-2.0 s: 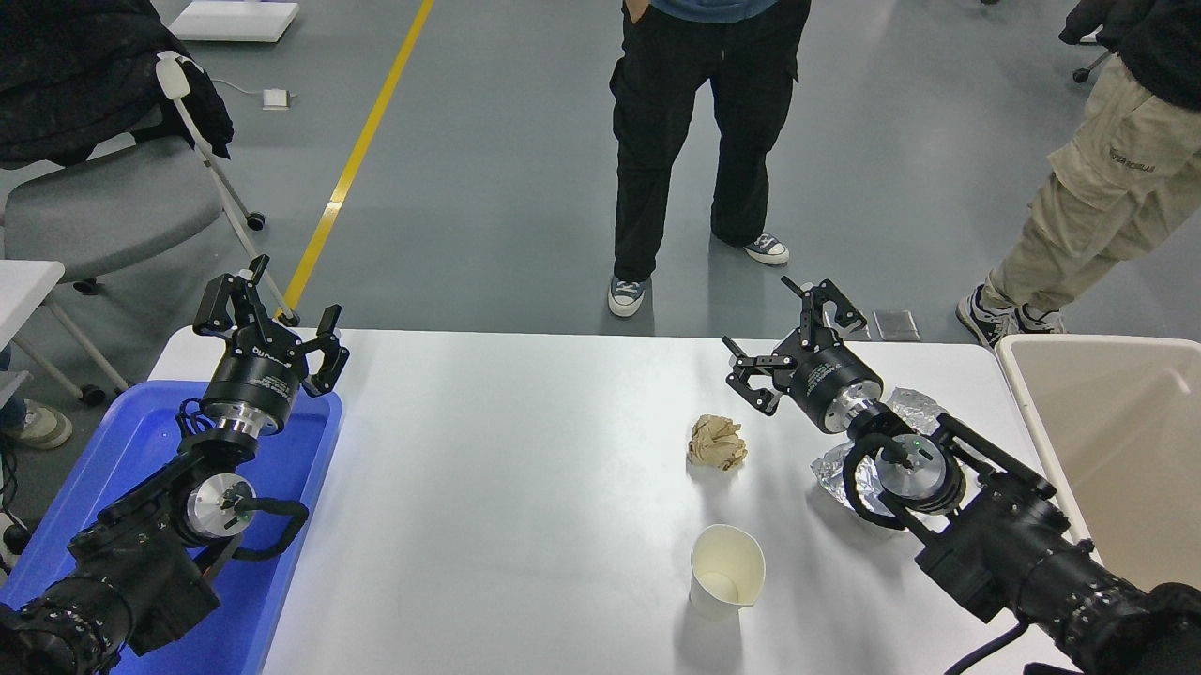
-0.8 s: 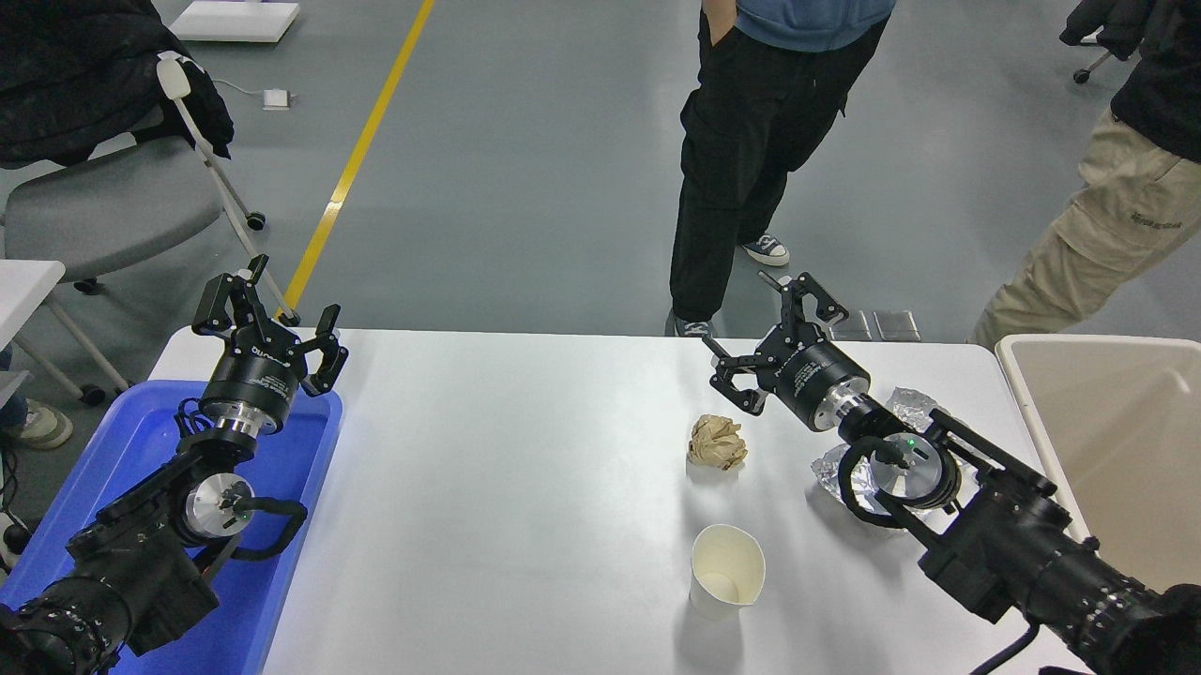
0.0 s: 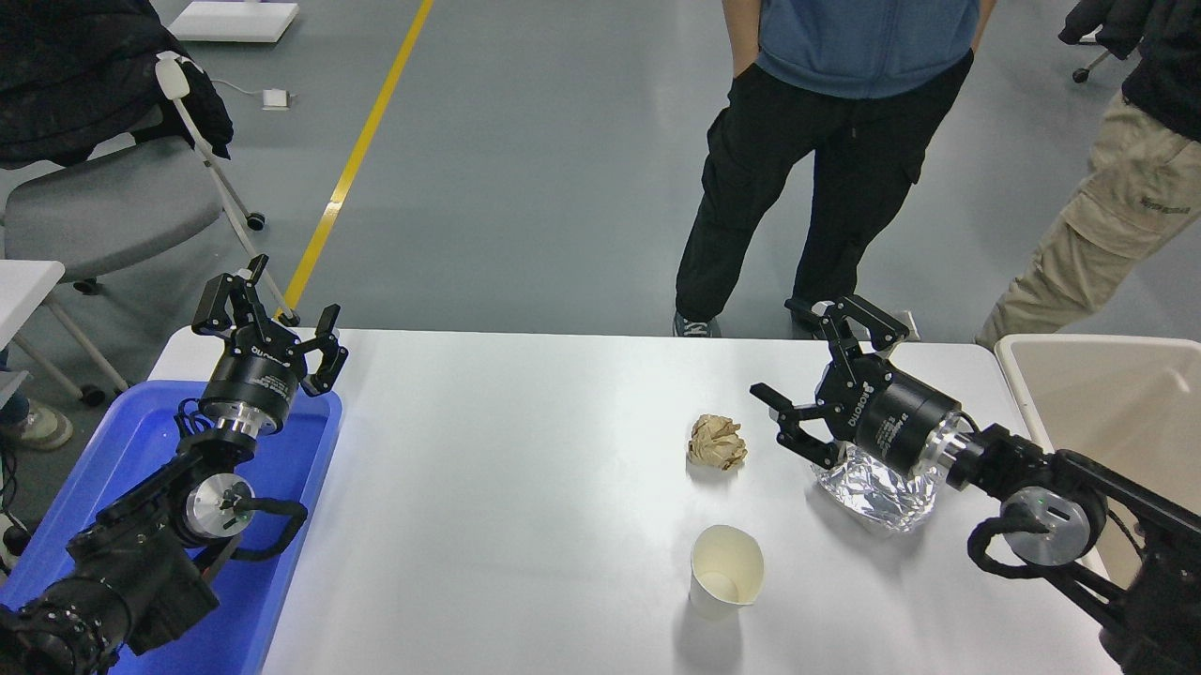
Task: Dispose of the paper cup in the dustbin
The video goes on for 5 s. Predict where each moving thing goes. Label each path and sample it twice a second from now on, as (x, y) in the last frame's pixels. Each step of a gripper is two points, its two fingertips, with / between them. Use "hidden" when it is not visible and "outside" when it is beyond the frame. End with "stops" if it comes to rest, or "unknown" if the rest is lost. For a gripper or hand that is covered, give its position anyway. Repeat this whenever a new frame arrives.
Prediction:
robot's right gripper: (790, 297)/(755, 375) (771, 431)/(782, 497) (763, 498)/(794, 543) (746, 522)/(781, 559) (745, 543)/(784, 571) (726, 548)/(760, 572) (724, 545)/(753, 562) (730, 556)/(761, 570) (739, 564)/(771, 574) (750, 565)/(765, 567) (754, 571)/(754, 571)

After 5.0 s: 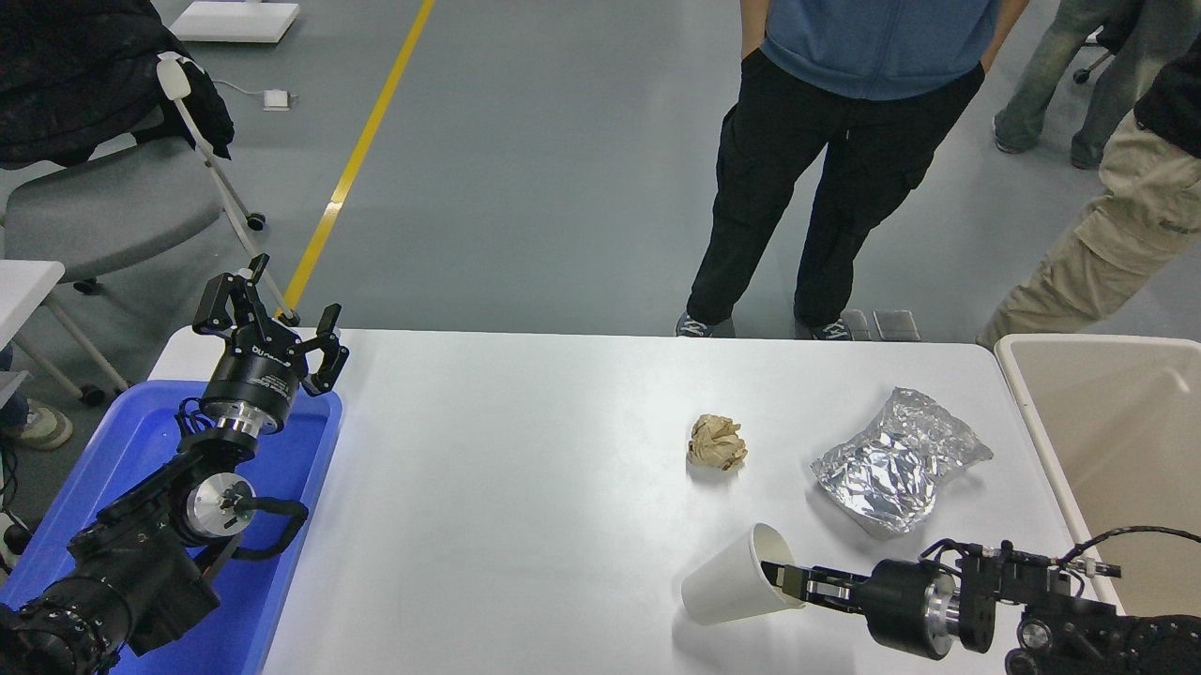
white paper cup: (741, 578) (801, 524) (894, 447) (1025, 337) (1150, 306) (1197, 387) (1193, 479) (1190, 514) hidden hidden hidden
robot's right gripper: (754, 571)/(754, 571) (800, 521)/(800, 521) (894, 458)/(894, 458) (1009, 334)/(1009, 334) outside outside outside outside outside/(1158, 574) outside/(1172, 488) (1159, 264)/(1090, 330)

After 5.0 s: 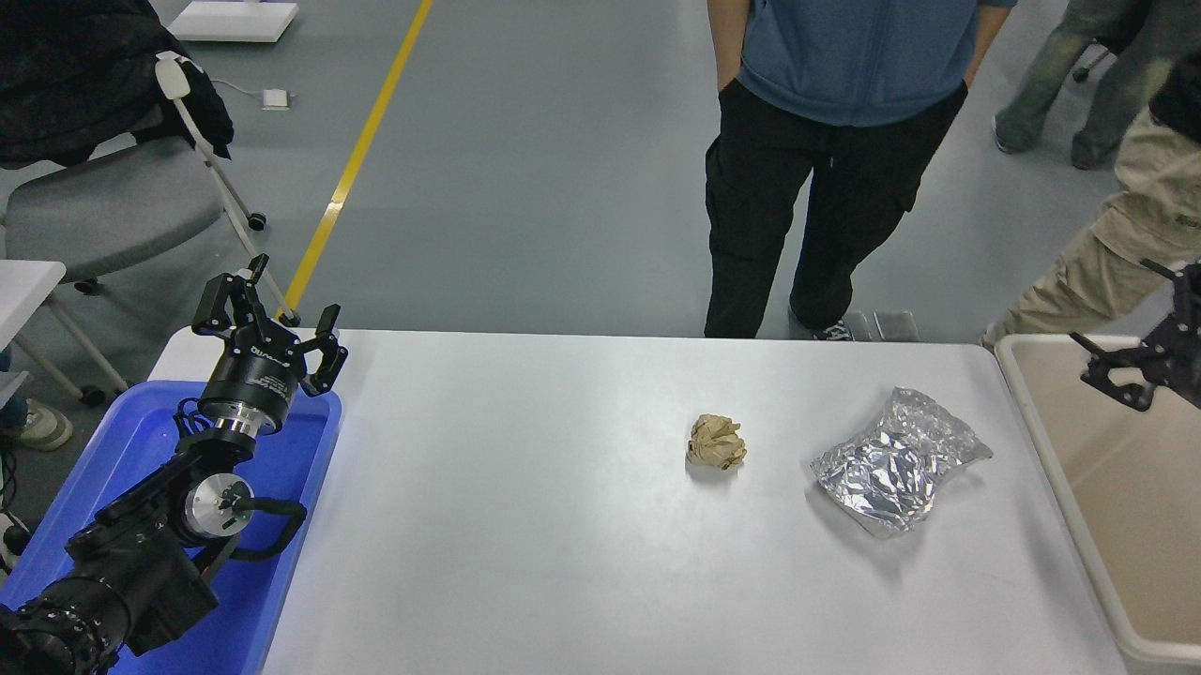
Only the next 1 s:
robot's right gripper: (1163, 266)/(1093, 332) (989, 234)/(940, 303) (852, 277)/(812, 339)

